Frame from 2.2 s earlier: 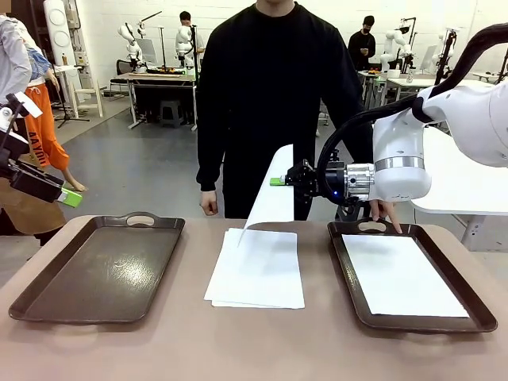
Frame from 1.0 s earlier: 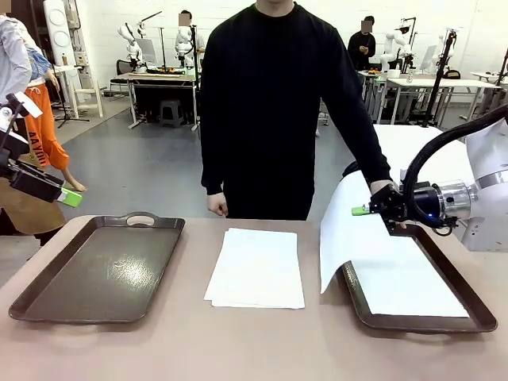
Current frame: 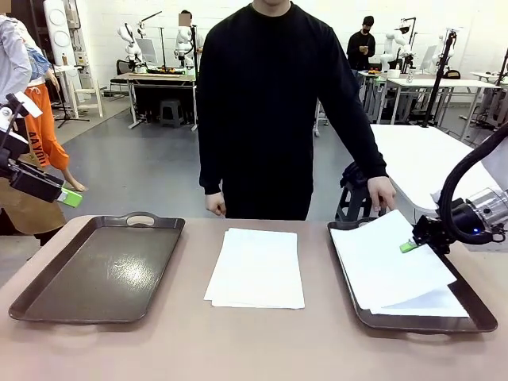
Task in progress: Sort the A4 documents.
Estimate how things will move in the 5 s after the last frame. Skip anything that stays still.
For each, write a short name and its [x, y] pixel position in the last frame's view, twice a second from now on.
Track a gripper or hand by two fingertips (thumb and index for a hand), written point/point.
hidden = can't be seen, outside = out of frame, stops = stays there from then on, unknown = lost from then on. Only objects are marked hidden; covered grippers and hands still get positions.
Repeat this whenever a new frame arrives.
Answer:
white paper sheet: [391, 260] [399, 261] [395, 264] [397, 267] [395, 271] stops
white paper sheet: [256, 268] [256, 268] [256, 268] [256, 268] [256, 268] [256, 268] [256, 268] [256, 268] [255, 267] [249, 257] [244, 212]
hand on the left: [225, 213]/[218, 214] [224, 212]/[217, 213] [224, 210]/[217, 211] [225, 209]/[218, 211] [225, 209]/[219, 211] [225, 209]/[219, 211] [229, 210]/[218, 215] [238, 218]/[217, 225] [245, 238]/[221, 239] [237, 231]/[219, 233] [228, 195]/[218, 202]
hand on the right: [377, 210]/[395, 215] [371, 207]/[394, 217] [307, 205]/[311, 206] [307, 209]/[311, 213] [309, 209]/[313, 213] [309, 210]/[313, 214] [302, 204]/[306, 208] [286, 193]/[290, 199] [279, 198]/[285, 201] [279, 200]/[286, 204] [278, 186]/[276, 196]
robot's right gripper: [400, 250]/[400, 250] [413, 253]/[413, 253] [417, 257]/[408, 249] [440, 258]/[417, 244] [451, 250]/[425, 236] [451, 249]/[425, 234] [451, 249]/[425, 234] [452, 247]/[426, 233] [455, 195]/[437, 204] [438, 175]/[427, 193] [429, 179]/[421, 190]

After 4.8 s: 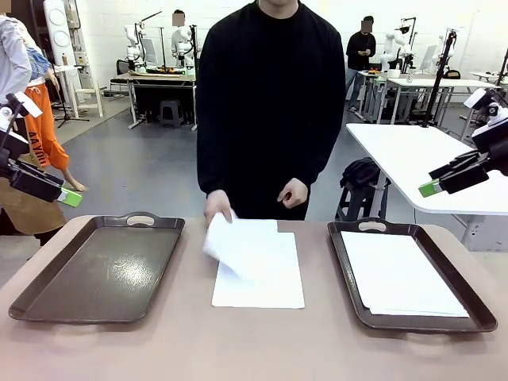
white paper sheet: [242, 244] [247, 163] [251, 151] [256, 143] [260, 138] [263, 137] [265, 152] [268, 156] [272, 158] [275, 161] [271, 158]
hand on the left: [231, 221]/[216, 225] [224, 156]/[221, 167] [225, 148]/[233, 157] [227, 140]/[242, 149] [228, 134]/[247, 147] [228, 133]/[249, 147] [152, 190]/[137, 207] [145, 198]/[124, 215] [151, 195]/[130, 212] [156, 194]/[136, 209] [156, 193]/[136, 209]
hand on the right: [279, 200]/[287, 205] [277, 166]/[260, 183] [279, 151]/[264, 162] [284, 140]/[268, 148] [293, 137]/[272, 146] [298, 136]/[275, 146] [293, 146]/[277, 158] [298, 153]/[285, 162] [300, 158]/[293, 166] [299, 162]/[301, 171] [295, 159]/[297, 168]
robot's left gripper: [78, 201]/[62, 187] [78, 201]/[62, 187] [78, 201]/[62, 187] [78, 201]/[62, 187] [78, 201]/[62, 187] [78, 201]/[62, 187] [78, 201]/[62, 187] [78, 201]/[62, 187] [106, 192]/[90, 184] [164, 167]/[150, 180] [196, 153]/[181, 173]

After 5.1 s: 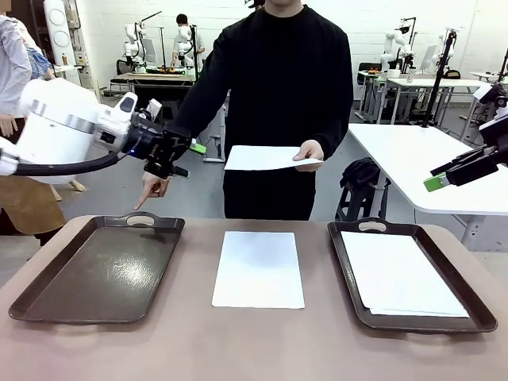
white paper sheet: [271, 158] [268, 160] [266, 162] [265, 163] [267, 162] [268, 161] [267, 165] [264, 170] [249, 176] [226, 184] [202, 191]
hand on the right: [294, 159]/[296, 167] [292, 161]/[296, 168] [289, 162]/[297, 168] [290, 164]/[298, 169] [291, 163]/[300, 169] [292, 162]/[304, 168] [296, 162]/[309, 169] [299, 167]/[304, 175] [303, 180]/[305, 187] [309, 196]/[312, 201] [314, 212]/[318, 214]
robot's left gripper: [202, 151]/[187, 173] [225, 141]/[213, 167] [243, 139]/[234, 168] [251, 147]/[248, 167] [250, 152]/[249, 157] [249, 154]/[249, 154] [250, 155]/[250, 156] [250, 155]/[250, 156] [250, 155]/[250, 156] [248, 155]/[248, 155] [194, 174]/[194, 174]

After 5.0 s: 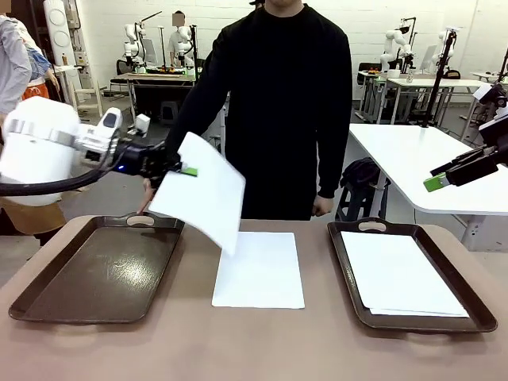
white paper sheet: [202, 191] [174, 216] [146, 241] [130, 254] [118, 264] [117, 263] [114, 266] stops
hand on the left: [157, 196]/[138, 213] [158, 195]/[138, 213] [159, 195]/[139, 213] [158, 195]/[138, 213] [156, 196]/[136, 214] [166, 194]/[148, 208] [211, 192]/[200, 194] [219, 207]/[214, 208] [224, 208]/[219, 210] stops
robot's left gripper: [194, 174]/[194, 174] [160, 200]/[160, 200] [146, 219]/[146, 219] [114, 245]/[113, 245] [105, 251]/[105, 251] [112, 245]/[99, 251] [113, 240]/[87, 251] [113, 238]/[84, 250] [110, 240]/[81, 252] [111, 238]/[81, 251] [98, 236]/[66, 245]

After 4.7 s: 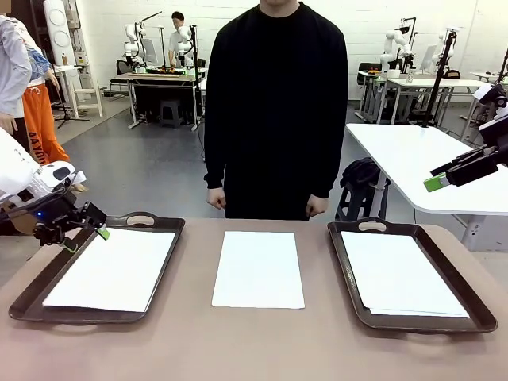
hand on the left: [225, 206]/[219, 208] [226, 206]/[220, 208] [226, 208]/[219, 209] [225, 209]/[219, 210] [225, 210]/[219, 211] [226, 211]/[220, 212] [228, 210]/[222, 212] [226, 210]/[220, 212] [220, 203]/[214, 207] [227, 215]/[215, 219] [241, 236]/[221, 237]
hand on the right: [307, 213]/[311, 215] [307, 213]/[311, 215] [308, 214]/[312, 216] [308, 214]/[312, 217] [308, 215]/[312, 218] [307, 215]/[311, 218] [305, 215]/[309, 218] [303, 216]/[307, 219] [299, 204]/[305, 207] [291, 203]/[301, 213] [283, 212]/[296, 231]
robot's left gripper: [107, 237]/[77, 249] [98, 235]/[66, 244] [98, 236]/[66, 245] [98, 236]/[66, 245] [98, 236]/[66, 245] [143, 196]/[114, 197] [147, 165]/[131, 160] [144, 192]/[132, 180] [137, 180]/[121, 171] [141, 182]/[125, 173] [141, 182]/[125, 173]

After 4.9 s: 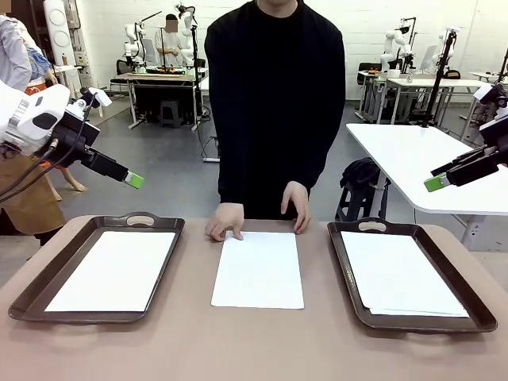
white paper sheet: [259, 270] [253, 259] [248, 247] [246, 225] [249, 192] [252, 182] [246, 184] [239, 186] [236, 186] [238, 183] [240, 179]
hand on the left: [241, 238]/[221, 239] [238, 226]/[221, 228] [235, 214]/[220, 218] [232, 196]/[219, 201] [227, 173]/[217, 181] [225, 171]/[216, 175] [219, 173]/[209, 177] [212, 176]/[202, 178] [209, 176]/[200, 178] [213, 172]/[203, 175] [216, 169]/[206, 171]
hand on the right: [283, 213]/[297, 232] [284, 209]/[294, 228] [286, 205]/[290, 224] [284, 196]/[288, 209] [279, 179]/[288, 184] [279, 175]/[290, 179] [312, 190]/[328, 197] [344, 205]/[367, 215] [364, 213]/[391, 226] stops
robot's right gripper: [434, 177]/[427, 187] [434, 177]/[427, 187] [434, 177]/[427, 187] [434, 177]/[427, 187] [434, 177]/[427, 187] [434, 177]/[427, 187] [434, 177]/[427, 187] [434, 177]/[427, 187] [434, 177]/[427, 187] [433, 177]/[426, 187] [387, 176]/[390, 169]

